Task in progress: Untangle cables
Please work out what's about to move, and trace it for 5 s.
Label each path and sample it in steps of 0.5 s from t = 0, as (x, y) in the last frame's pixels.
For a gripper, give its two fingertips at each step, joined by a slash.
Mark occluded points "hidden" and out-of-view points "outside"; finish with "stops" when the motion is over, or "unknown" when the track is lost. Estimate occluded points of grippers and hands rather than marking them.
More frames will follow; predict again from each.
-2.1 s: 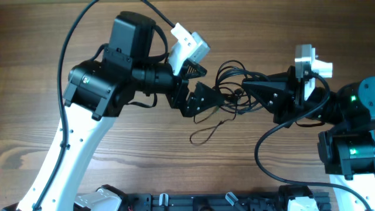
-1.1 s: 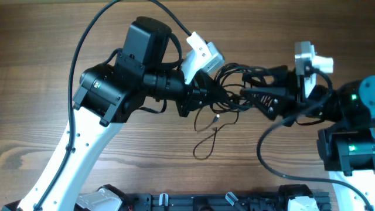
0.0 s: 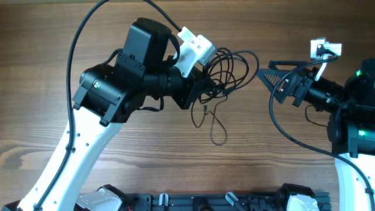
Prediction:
tangled black cables: (224, 80) (227, 80) (228, 78) (224, 73) (231, 78) (224, 64) (232, 72) (242, 79) (245, 79) (242, 81) (230, 85)
robot's left gripper: (213, 84)/(213, 84) (217, 85)/(217, 86) (218, 84)/(218, 84) (209, 74)/(209, 74) (224, 88)/(224, 89) (214, 70)/(214, 71) (220, 77)/(220, 77) (231, 87)/(231, 87) (234, 83)/(234, 83) (233, 84)/(233, 84) (214, 92)/(215, 92)
robot's right gripper: (258, 71)/(270, 63) (260, 69)/(274, 62) (256, 79)/(267, 65) (257, 81)/(263, 66) (257, 87)/(261, 69) (257, 87)/(261, 69) (257, 87)/(261, 68) (257, 85)/(261, 65) (257, 93)/(258, 78) (258, 86)/(258, 85) (260, 79)/(260, 79)

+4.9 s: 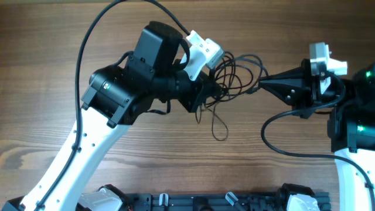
tangled black cables: (231, 83) (227, 94) (223, 97) (224, 70) (244, 69) (264, 84) (265, 83) (263, 79) (261, 82) (260, 86) (258, 86)
robot's left gripper: (218, 88)/(218, 88) (211, 104)/(211, 105) (212, 98)/(212, 99) (211, 73)/(212, 73) (234, 73)/(234, 73) (255, 93)/(256, 94) (249, 84)/(261, 98) (212, 59)/(242, 79) (213, 60)/(240, 75) (215, 62)/(239, 73) (216, 63)/(240, 71)
robot's right gripper: (260, 82)/(260, 81) (265, 58)/(274, 46) (259, 68)/(271, 54) (257, 87)/(260, 66) (256, 88)/(260, 67) (257, 88)/(260, 67) (259, 77)/(259, 76) (260, 73)/(260, 73) (259, 77)/(259, 77) (258, 83)/(258, 82) (258, 84)/(258, 84)

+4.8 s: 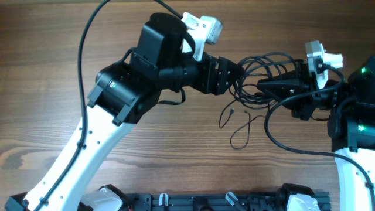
tangled black cables: (260, 86) (257, 86) (257, 87) (257, 87) (258, 87) (258, 87) (258, 87) (260, 79) stops
robot's left gripper: (218, 62)/(242, 71) (203, 70)/(226, 76) (186, 70)/(215, 76) (178, 70)/(212, 83) (201, 71)/(231, 83) (213, 75)/(238, 87) (212, 75)/(241, 87) (205, 77)/(235, 89) (205, 76)/(234, 87) (213, 71)/(230, 75) (228, 75)/(236, 77)
robot's right gripper: (258, 84)/(258, 84) (258, 84)/(258, 84) (258, 84)/(258, 84) (258, 83)/(258, 82) (258, 83)/(258, 82) (258, 83)/(258, 82) (259, 82)/(259, 82) (261, 74)/(261, 73) stops

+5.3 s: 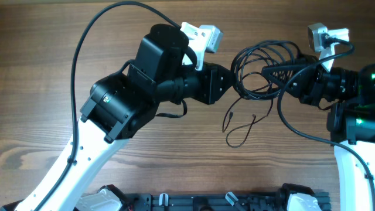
tangled black cables: (261, 76) (262, 76) (262, 75) (264, 74) (264, 74) (257, 74) (252, 72) (251, 71) (254, 72) (257, 72) (258, 73)
robot's left gripper: (229, 76)/(236, 78) (232, 79)/(239, 81) (235, 77)/(240, 78) (236, 76)/(244, 78) (240, 77)/(240, 77) (231, 72)/(231, 72) (212, 60)/(212, 60) (189, 44)/(189, 44) (167, 45)/(195, 45) (179, 54)/(208, 58) (207, 65)/(234, 72)
robot's right gripper: (263, 71)/(263, 71) (263, 70)/(263, 70) (263, 69)/(263, 69) (264, 69)/(264, 68) (264, 68)/(264, 68) (262, 63)/(261, 62) stops

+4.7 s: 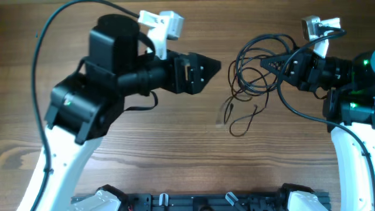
tangled black cables: (258, 73) (258, 73) (260, 73) (259, 73) (260, 73) (260, 65) (261, 60) (262, 60) (262, 64) (262, 64) (255, 68)
robot's left gripper: (190, 59)/(219, 65) (217, 71)/(244, 79) (228, 71)/(252, 80) (228, 74)/(254, 82) (234, 72)/(257, 80) (232, 77)/(259, 82) (242, 78)/(271, 82) (240, 73)/(271, 73) (241, 63)/(271, 63) (247, 59)/(260, 59) (253, 58)/(253, 58)
robot's right gripper: (261, 62)/(261, 62) (261, 63)/(261, 62) (261, 62)/(261, 62) (261, 62)/(261, 62) (261, 62)/(261, 62) (262, 59)/(262, 58) (265, 46)/(265, 46) (265, 46)/(265, 46) (263, 52)/(263, 52) stops

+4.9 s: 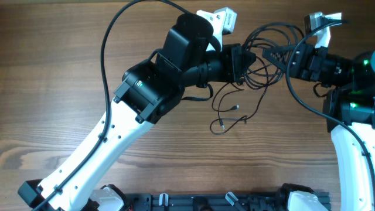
tangled black cables: (261, 64) (232, 80) (196, 96) (176, 109) (205, 113) (212, 107) (217, 102) (223, 86) (230, 84) (244, 91) (249, 98)
robot's left gripper: (253, 58)/(253, 58) (241, 55)/(241, 55) (189, 89)/(190, 89) (168, 86)/(168, 86) (211, 94)/(211, 94) (221, 93)/(221, 93) (227, 87)/(227, 88) (213, 66)/(213, 66) (226, 68)/(226, 68) (241, 75)/(241, 75) (246, 79)/(246, 79)
robot's right gripper: (263, 52)/(263, 53) (266, 56)/(260, 52) (259, 56)/(260, 61) (250, 70)/(261, 67) (247, 83)/(261, 73) (245, 90)/(255, 76) (245, 89)/(255, 77) (252, 83)/(271, 76) (262, 87)/(288, 76) (257, 95)/(270, 82) (262, 91)/(265, 87)

